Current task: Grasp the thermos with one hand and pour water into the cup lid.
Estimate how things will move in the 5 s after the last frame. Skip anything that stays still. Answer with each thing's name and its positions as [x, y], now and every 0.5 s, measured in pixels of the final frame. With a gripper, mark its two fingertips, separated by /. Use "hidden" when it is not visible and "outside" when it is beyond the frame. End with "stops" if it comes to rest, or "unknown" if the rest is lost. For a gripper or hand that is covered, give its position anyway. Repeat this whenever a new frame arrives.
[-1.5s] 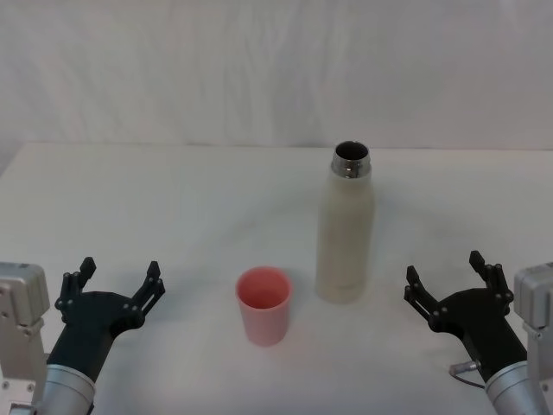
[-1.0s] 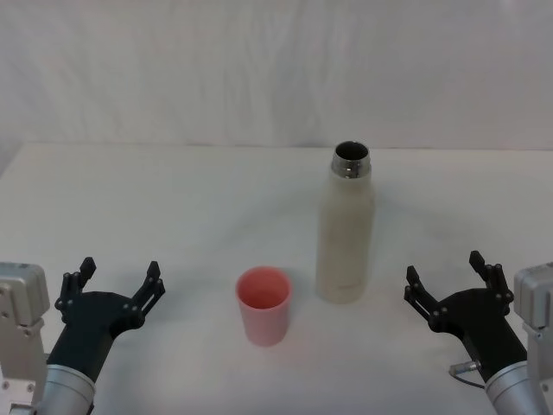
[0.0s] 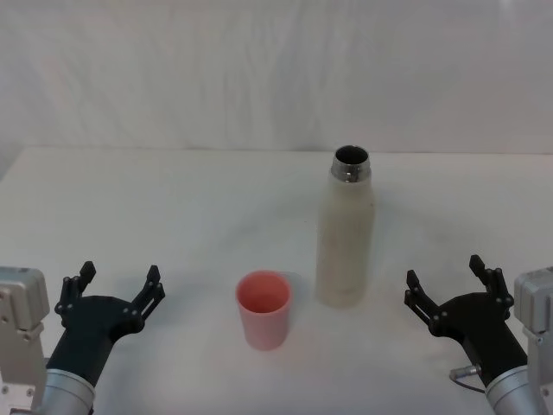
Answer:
robot's right gripper: [414, 273]/[474, 261] [414, 273]/[474, 261] [408, 270]/[467, 251] [397, 253]/[453, 232] [359, 264]/[411, 238] [349, 267]/[400, 241] [341, 257]/[391, 233] [333, 248]/[383, 225] [332, 242]/[381, 221] [327, 237]/[376, 216] [325, 232]/[374, 213]

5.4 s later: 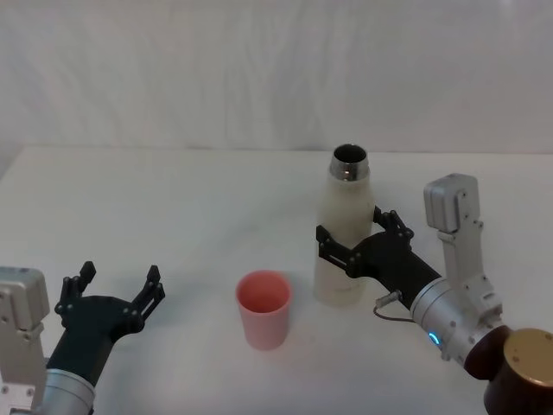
cream thermos bottle: [344, 229] [344, 229] [343, 229] [343, 229] [347, 227] [353, 223] [358, 221] [364, 218] [356, 229] [358, 243] [358, 249]
robot's right gripper: [320, 230]/[369, 211] [317, 228]/[365, 209] [314, 227]/[362, 209] [315, 226]/[361, 209] [315, 226]/[361, 209] [327, 221]/[374, 201] [346, 219]/[394, 188] [336, 240]/[377, 196] [330, 252]/[362, 203] [331, 265]/[356, 215] [333, 270]/[352, 219]

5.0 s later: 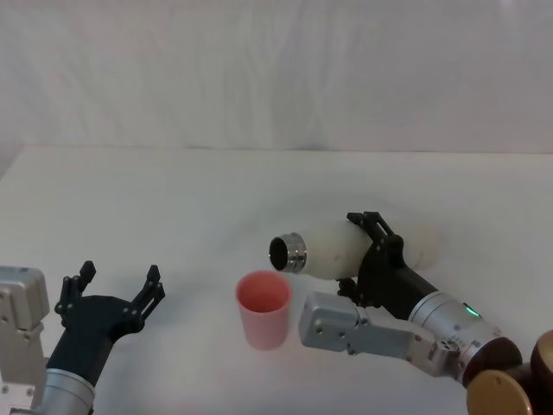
cream thermos bottle: [358, 249] [359, 251] [359, 249] [360, 246] [361, 242] [359, 239] [359, 238] stops
robot's right gripper: [333, 270]/[352, 219] [336, 272]/[351, 221] [339, 271]/[350, 221] [340, 269]/[349, 219] [341, 267]/[348, 217] [340, 265]/[346, 216] [340, 263]/[345, 214] stops

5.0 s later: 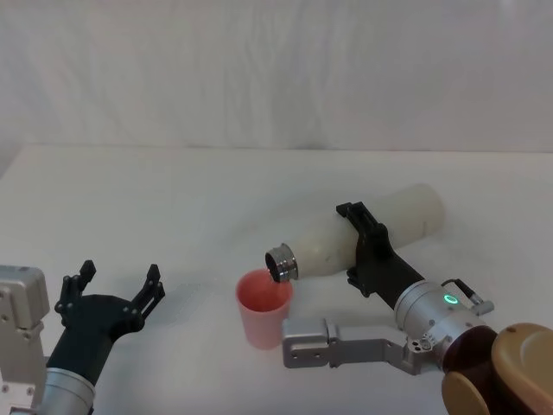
cream thermos bottle: [358, 234] [358, 233] [357, 233] [358, 233] [358, 233] [358, 233] [359, 232] [372, 222] [389, 206] [388, 200] [372, 204]
robot's right gripper: [340, 260]/[342, 212] [341, 260]/[342, 211] [340, 259]/[341, 211] [340, 259]/[341, 211] [340, 260]/[341, 212] [340, 260]/[341, 212] [341, 258]/[344, 210] [344, 248]/[361, 197] [362, 227]/[401, 180] [356, 214]/[406, 182] [338, 211]/[386, 189]

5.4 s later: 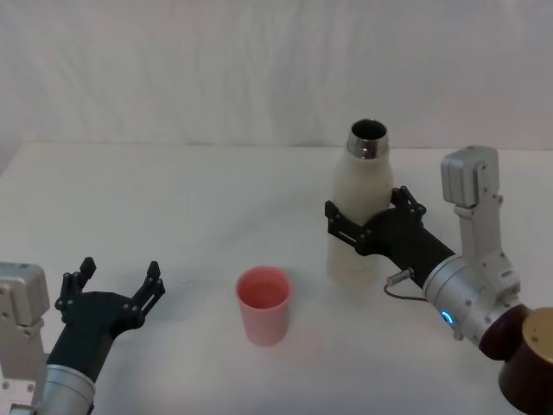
cream thermos bottle: [360, 207] [353, 213] [349, 220] [348, 227] stops
robot's right gripper: [331, 209]/[378, 191] [322, 212]/[368, 195] [320, 218]/[366, 202] [320, 223]/[366, 207] [317, 227]/[363, 209] [316, 228]/[362, 210] [316, 229]/[364, 211] [316, 228]/[364, 210] [323, 235]/[371, 216] [332, 243]/[381, 224] [344, 271]/[395, 250]

